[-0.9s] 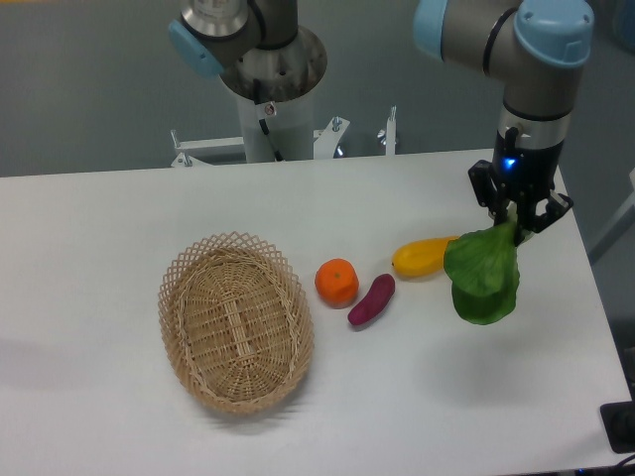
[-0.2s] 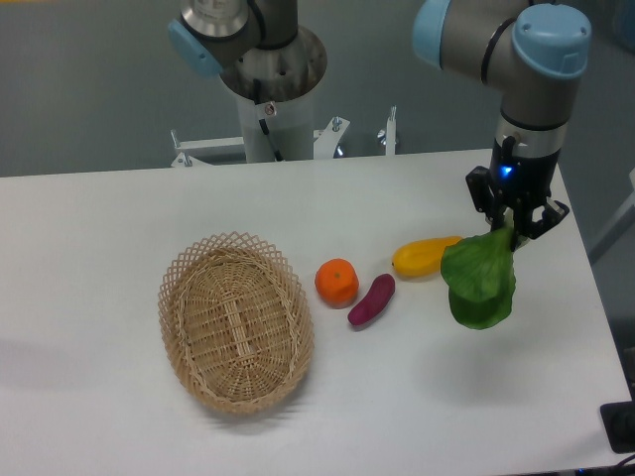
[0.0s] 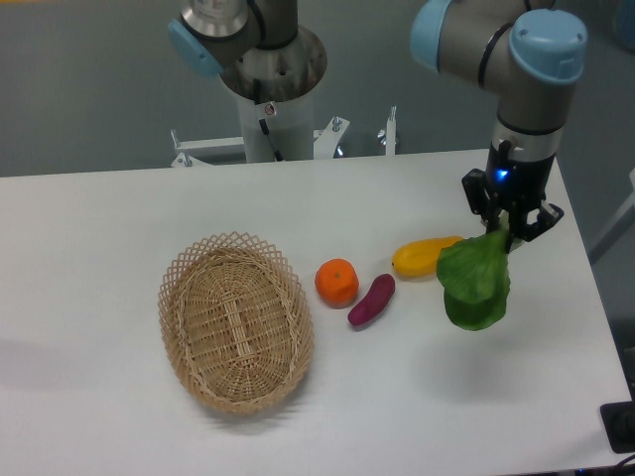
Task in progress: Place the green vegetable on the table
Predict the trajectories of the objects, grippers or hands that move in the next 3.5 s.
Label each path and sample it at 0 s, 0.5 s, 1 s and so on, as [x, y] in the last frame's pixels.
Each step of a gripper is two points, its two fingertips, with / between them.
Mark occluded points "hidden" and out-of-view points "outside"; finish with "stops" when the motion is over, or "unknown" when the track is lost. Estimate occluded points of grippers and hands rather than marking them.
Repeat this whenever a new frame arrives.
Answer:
green leafy bok choy: [476, 277] [460, 319] [440, 359] [422, 383] [424, 389] stops
gripper: [512, 247]/[492, 236] [492, 274]/[473, 264] [478, 344]/[461, 332] [454, 357]/[439, 344] [467, 360]/[425, 325] [497, 351]/[448, 320] [555, 267]/[500, 239] [593, 209]/[540, 179]

